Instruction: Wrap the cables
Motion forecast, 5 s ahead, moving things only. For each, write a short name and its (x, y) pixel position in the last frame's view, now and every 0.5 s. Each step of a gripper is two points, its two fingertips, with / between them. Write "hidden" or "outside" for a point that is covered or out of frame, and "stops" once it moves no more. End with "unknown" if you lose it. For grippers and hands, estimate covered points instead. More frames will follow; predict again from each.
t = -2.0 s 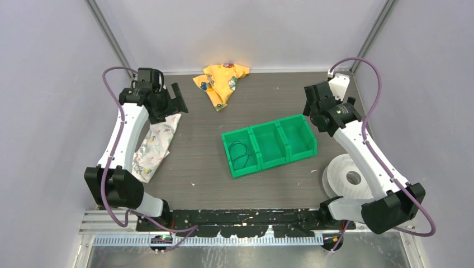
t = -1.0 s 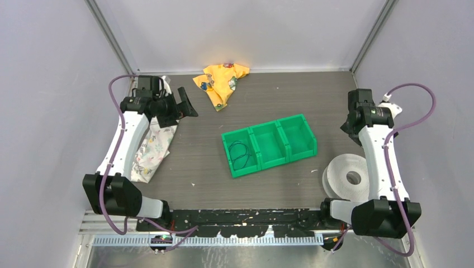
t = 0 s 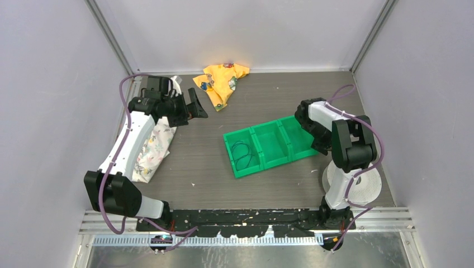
green three-compartment bin: (272, 145) (277, 144) (277, 144) (275, 143) (273, 142) (278, 140) (284, 138) (282, 136) (274, 134) stops
white spool: (352, 181) (352, 181) (360, 184) (344, 163) (327, 141) (329, 140) (344, 148) (330, 142) (320, 141) (325, 165) (325, 167)
thin dark cable: (242, 154) (247, 154) (247, 154) (247, 154) (246, 153) (252, 152) (258, 150) (257, 150) (252, 150) stops
robot's left gripper: (188, 123)/(207, 116) (188, 123)/(207, 116) (188, 123)/(207, 116) (188, 123)/(207, 115) (188, 123)/(206, 115) (188, 123)/(207, 115) (189, 123)/(208, 116) (190, 122)/(208, 115) (194, 121)/(213, 115) (201, 123)/(220, 117) (202, 123)/(221, 117)
robot's right gripper: (329, 155)/(347, 159) (335, 162)/(350, 167) (348, 163)/(348, 163) (353, 131)/(353, 131) (344, 129)/(344, 129) (352, 129)/(352, 129) (373, 132)/(373, 132) (339, 125)/(339, 125) (316, 124)/(316, 124) (315, 138)/(337, 145) (299, 151)/(321, 145)

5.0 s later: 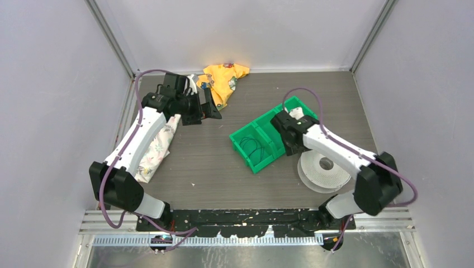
white spool: (325, 167) (326, 167) (332, 164) (321, 150) (312, 149) (309, 150) (308, 151) (308, 152) (307, 154) (303, 158) (302, 159)
robot's right gripper: (299, 151)/(321, 146) (303, 160)/(322, 152) (324, 149)/(324, 148) (334, 137)/(335, 137) (328, 140)/(329, 140) (315, 134)/(332, 141) (315, 128)/(333, 134) (308, 125)/(328, 132) (288, 119)/(310, 123) (253, 143)/(274, 137) (261, 162)/(281, 154)

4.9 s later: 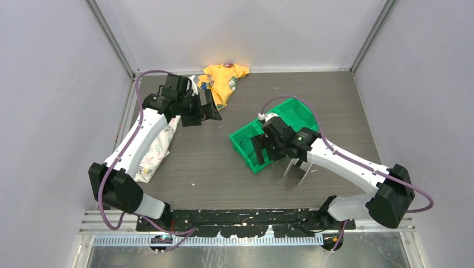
robot's right gripper: (259, 159)/(279, 152) (263, 163)/(284, 155) (268, 139)/(292, 134) (300, 147)/(326, 150) (300, 149)/(326, 154) (307, 142)/(333, 149) (244, 135)/(268, 131) (247, 147)/(260, 145) (255, 153)/(268, 152) (258, 157)/(259, 156) (257, 143)/(257, 143)

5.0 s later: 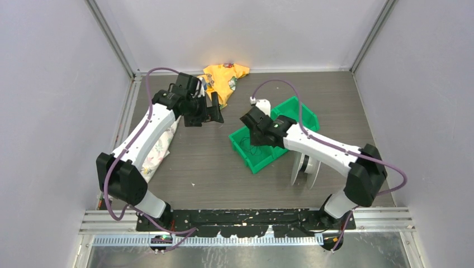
thin dark cable: (252, 145) (251, 126) (256, 125) (255, 126) (256, 124) (251, 117) (243, 114) (240, 117) stops
robot's left gripper: (202, 125)/(223, 121) (199, 118)/(220, 116) (212, 100)/(225, 109) (234, 122)/(244, 132) (248, 120)/(249, 122) (231, 97)/(232, 97) stops
robot's right gripper: (256, 140)/(256, 140) (254, 104)/(254, 104) (262, 105)/(262, 105) (262, 106)/(262, 106) (262, 107)/(262, 107) (269, 107)/(270, 106) (249, 125)/(267, 114) (230, 141)/(245, 132) (228, 144)/(242, 135) (230, 142)/(245, 133) (229, 137)/(245, 127)

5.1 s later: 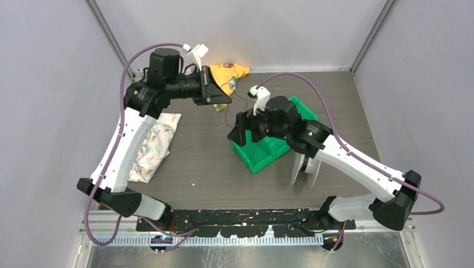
thin dark cable: (240, 118) (240, 118) (240, 118) (240, 118) (240, 119) (239, 119) (240, 120) (240, 120) (240, 122) (251, 133) (262, 140)
robot's left gripper: (230, 100)/(231, 100) (230, 100)/(231, 100) (231, 100)/(231, 100) (230, 102)/(231, 102) (231, 102)/(231, 102) (229, 102)/(230, 102) (228, 103)/(229, 103) (228, 102)/(228, 102) (229, 101)/(229, 101) (226, 101)/(242, 98) (224, 120)/(237, 130)
robot's right gripper: (229, 136)/(245, 127) (231, 134)/(247, 126) (230, 134)/(245, 126) (228, 130)/(244, 122) (227, 132)/(243, 123) (233, 131)/(251, 123) (237, 127)/(255, 118) (222, 135)/(238, 125) (227, 136)/(227, 136) (240, 130)/(240, 130) (262, 117)/(262, 117)

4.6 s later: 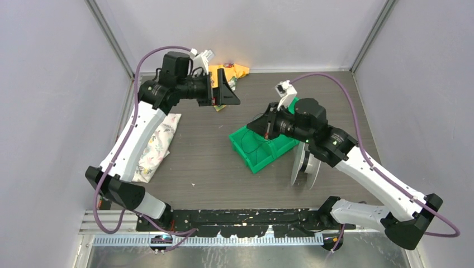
thin dark cable: (255, 137) (263, 140) (261, 139) (260, 139) (260, 139) (262, 140) (273, 140) (287, 143) (287, 143) (283, 143) (281, 143)
robot's left gripper: (223, 103)/(240, 102) (229, 127)/(240, 139) (250, 129)/(261, 139) (256, 122)/(263, 120) (265, 123)/(265, 123) (266, 123)/(266, 123) (258, 129)/(266, 128) (265, 142)/(276, 146) (277, 148)/(289, 157) (289, 156)/(299, 173) (292, 159)/(304, 177)
robot's right gripper: (249, 125)/(249, 125) (269, 111)/(269, 111) (260, 109)/(260, 109) (259, 108)/(259, 108) (259, 109)/(259, 109) (262, 110)/(262, 110) (284, 115)/(284, 115) (310, 131)/(310, 131) (303, 135)/(303, 135) stops

